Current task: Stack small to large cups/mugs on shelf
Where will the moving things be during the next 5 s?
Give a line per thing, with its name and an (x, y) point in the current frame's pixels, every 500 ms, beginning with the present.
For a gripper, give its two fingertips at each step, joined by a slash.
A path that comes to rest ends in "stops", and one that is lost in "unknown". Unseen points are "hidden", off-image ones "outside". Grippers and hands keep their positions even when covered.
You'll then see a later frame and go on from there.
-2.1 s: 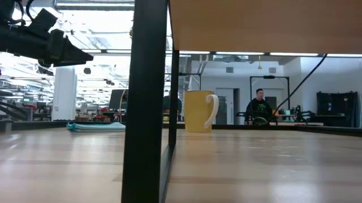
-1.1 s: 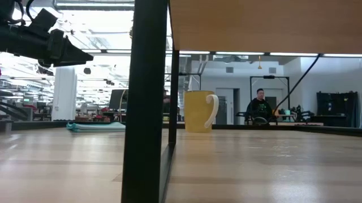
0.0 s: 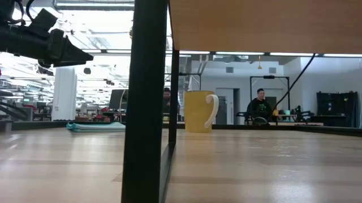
robot's right gripper: outside outside outside outside/(319, 2) outside/(305, 2) outside/(298, 1) outside outside outside outside outside

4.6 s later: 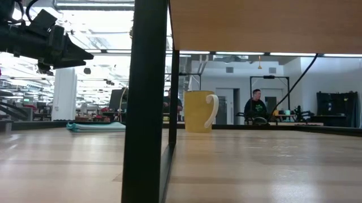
robot's right gripper: outside outside outside outside outside outside outside (212, 4)/(213, 11) (198, 18)/(203, 27) (189, 43)/(192, 49) (192, 70)/(197, 74)

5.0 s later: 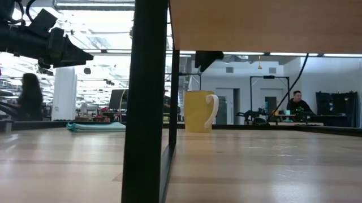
yellow mug with white handle: (200, 111) (200, 111) (200, 111) (200, 111) (200, 111) (200, 111) (199, 94) hidden hidden hidden hidden
robot's right gripper: (192, 70)/(197, 74) (197, 77)/(205, 80) (200, 89)/(208, 90) (199, 97)/(208, 99) (198, 103)/(205, 105) (198, 107)/(200, 108) (198, 99)/(199, 99) (209, 52)/(210, 52) outside outside outside

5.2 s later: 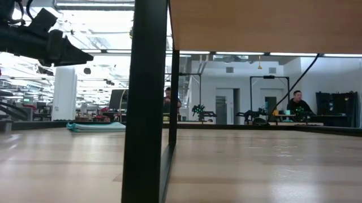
robot's right gripper: (246, 12)/(248, 13) (257, 13)/(259, 13) outside (316, 7)/(319, 7) outside outside outside outside outside outside outside

